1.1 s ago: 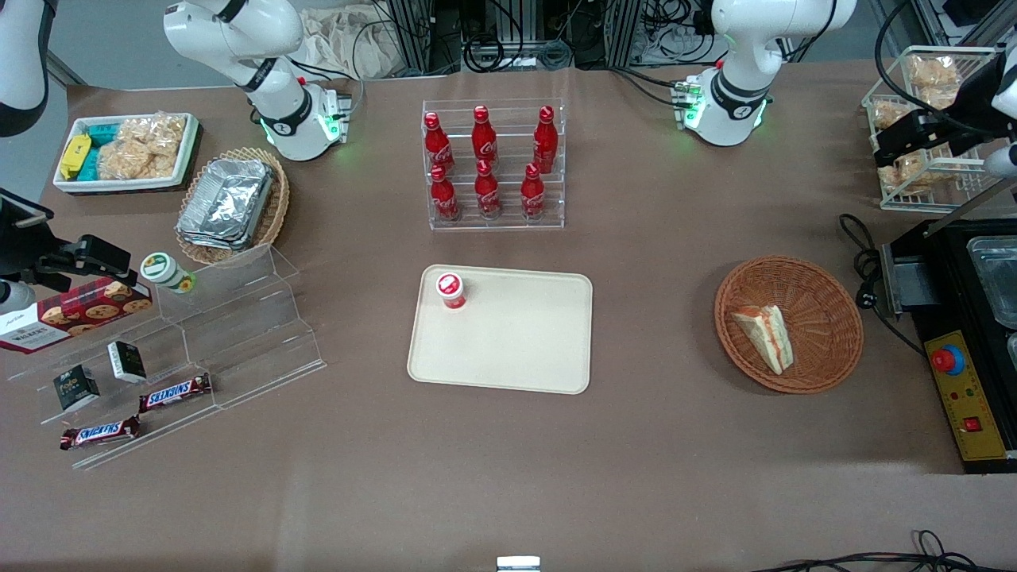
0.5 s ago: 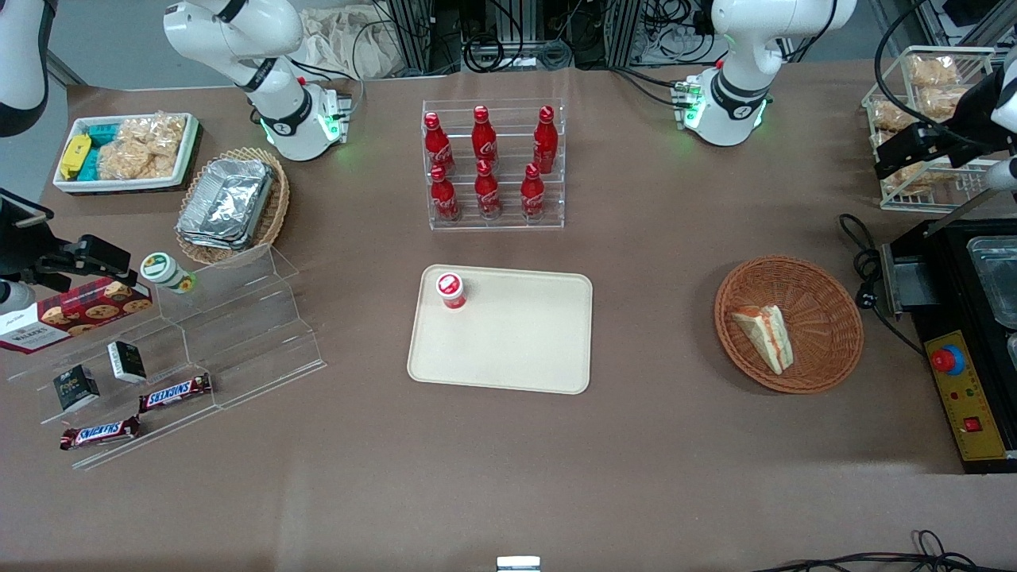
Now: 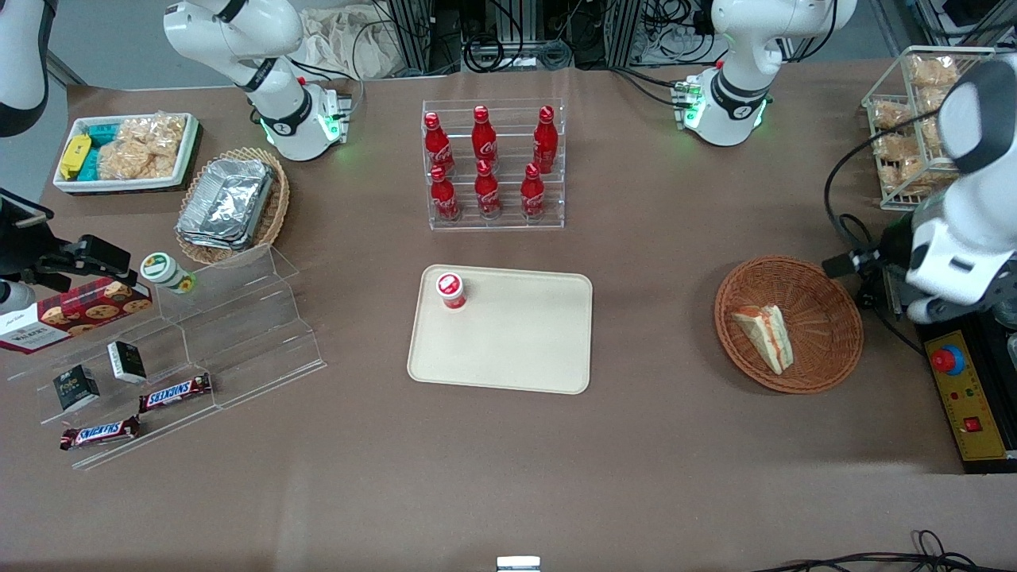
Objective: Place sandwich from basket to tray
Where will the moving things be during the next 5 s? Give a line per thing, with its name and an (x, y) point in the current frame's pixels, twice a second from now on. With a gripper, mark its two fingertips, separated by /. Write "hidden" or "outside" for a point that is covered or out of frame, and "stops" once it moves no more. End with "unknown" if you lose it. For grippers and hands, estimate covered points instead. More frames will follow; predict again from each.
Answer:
wrapped triangular sandwich: (766, 337) (766, 337) (766, 337) (775, 331) (800, 316) (829, 259) (769, 198) (629, 270) hidden hidden hidden
gripper: (833, 279)/(886, 260) (776, 336)/(819, 317) (753, 345)/(791, 327) (757, 342)/(776, 333) (794, 324)/(803, 320) (832, 249)/(843, 247) (758, 178)/(769, 176) (617, 245)/(626, 243) (572, 305)/(579, 304) (564, 327)/(571, 326) (552, 341)/(579, 330)

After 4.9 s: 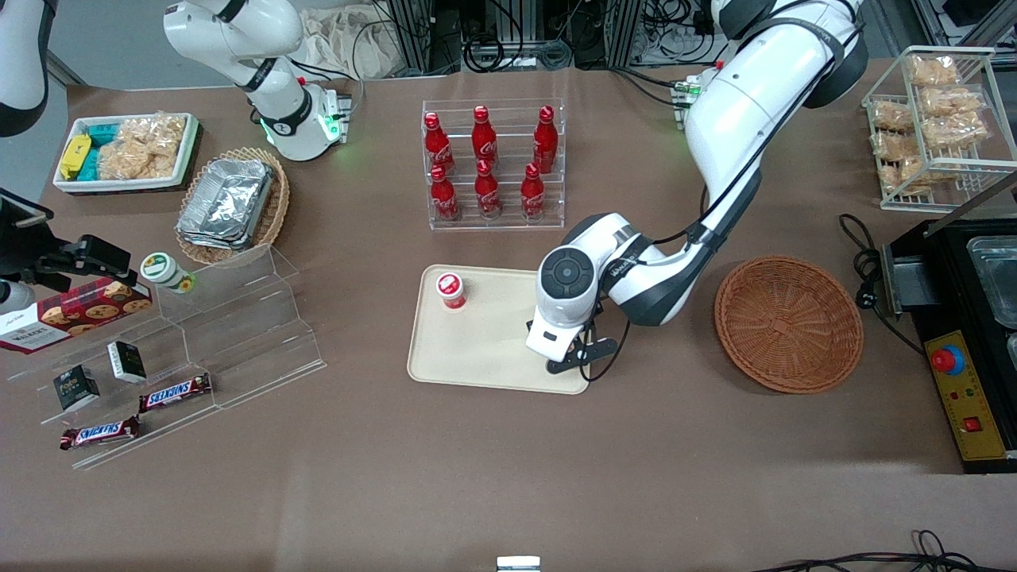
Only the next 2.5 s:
gripper: (553, 339)/(578, 330) (601, 343)/(644, 314) (710, 325)/(759, 294) (803, 288)/(861, 266) (872, 216)/(937, 204) unknown

